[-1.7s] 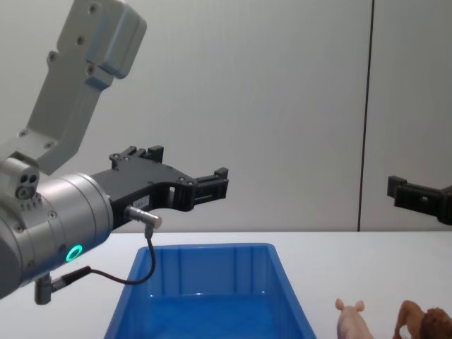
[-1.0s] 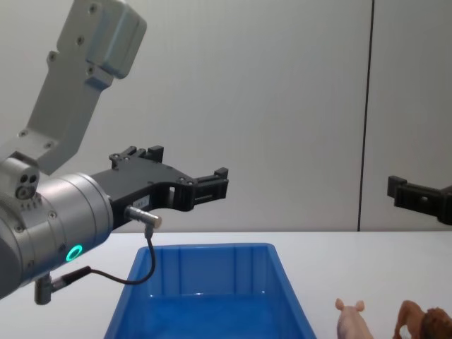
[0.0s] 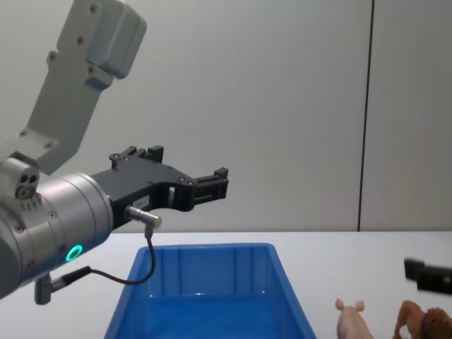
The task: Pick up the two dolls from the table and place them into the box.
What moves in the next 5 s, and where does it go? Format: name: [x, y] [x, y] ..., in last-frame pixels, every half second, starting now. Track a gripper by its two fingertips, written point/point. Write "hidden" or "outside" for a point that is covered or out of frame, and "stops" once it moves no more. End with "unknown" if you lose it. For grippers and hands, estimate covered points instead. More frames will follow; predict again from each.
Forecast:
brown toy lion: [425, 326] [425, 324] [425, 322] [403, 315] [351, 298] [298, 282] [227, 292] [172, 324] [179, 327] stops
pink toy pig: [353, 327] [353, 327] [353, 327] [353, 327] [353, 327] [353, 327] [353, 327] [353, 327] [353, 327] [353, 327] [352, 317]
right gripper: [410, 269]/[451, 251] [415, 292]/[451, 277] [421, 316]/[451, 302] [404, 314]/[431, 302] [352, 276]/[382, 264] [300, 237]/[333, 226] [264, 222]/[306, 208] [279, 239]/[332, 222] [325, 270]/[379, 250] [342, 316]/[393, 297] [338, 326]/[384, 310]

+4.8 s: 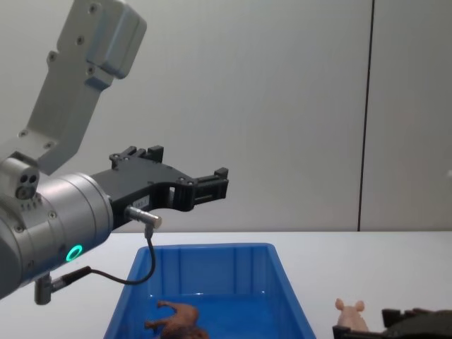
pink toy pig: [353, 327] [349, 302] [346, 276] [325, 238] [239, 260] [203, 297] [210, 302] stops
left gripper: [157, 153]/[223, 177] [157, 153]/[223, 177] [157, 153]/[223, 177] [157, 153]/[223, 177] [157, 153]/[223, 177] [157, 153]/[223, 177] [157, 154]/[223, 178] [142, 166]/[208, 191] [89, 209]/[159, 235] [38, 253]/[110, 281] [3, 299]/[74, 324]
right gripper: [338, 335]/[387, 319] [339, 311]/[380, 297] [339, 287]/[373, 276] [321, 249]/[350, 239] [267, 230]/[303, 220] [244, 234]/[292, 222] [268, 239]/[320, 223] [298, 245]/[348, 225] [305, 246]/[354, 226] [310, 247]/[359, 226] [311, 247]/[359, 226]

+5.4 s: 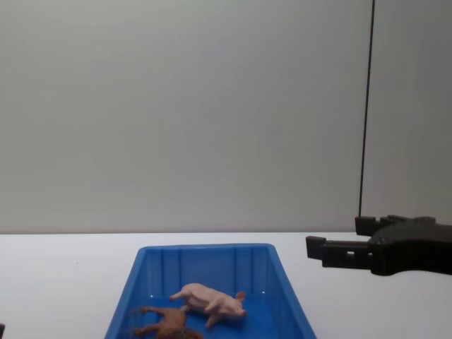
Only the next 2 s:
blue toy figure: hidden hidden hidden [66, 292] [96, 239]
left gripper: [0, 331]/[69, 338] outside outside [51, 291]/[87, 305] [82, 237]/[115, 254]

